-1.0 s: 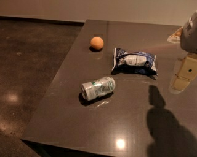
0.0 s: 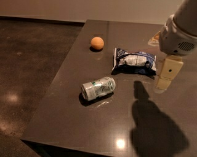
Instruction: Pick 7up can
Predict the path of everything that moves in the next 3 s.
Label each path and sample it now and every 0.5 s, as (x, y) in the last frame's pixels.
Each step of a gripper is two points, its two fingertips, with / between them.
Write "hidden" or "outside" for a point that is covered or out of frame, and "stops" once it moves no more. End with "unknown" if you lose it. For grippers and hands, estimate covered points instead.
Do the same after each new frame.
robot gripper: (149, 44)/(158, 92) (128, 52)/(141, 97) (110, 59)/(123, 102) (104, 67)/(115, 102) (98, 76)/(106, 102) (94, 82)/(101, 101) (95, 82)/(100, 97)

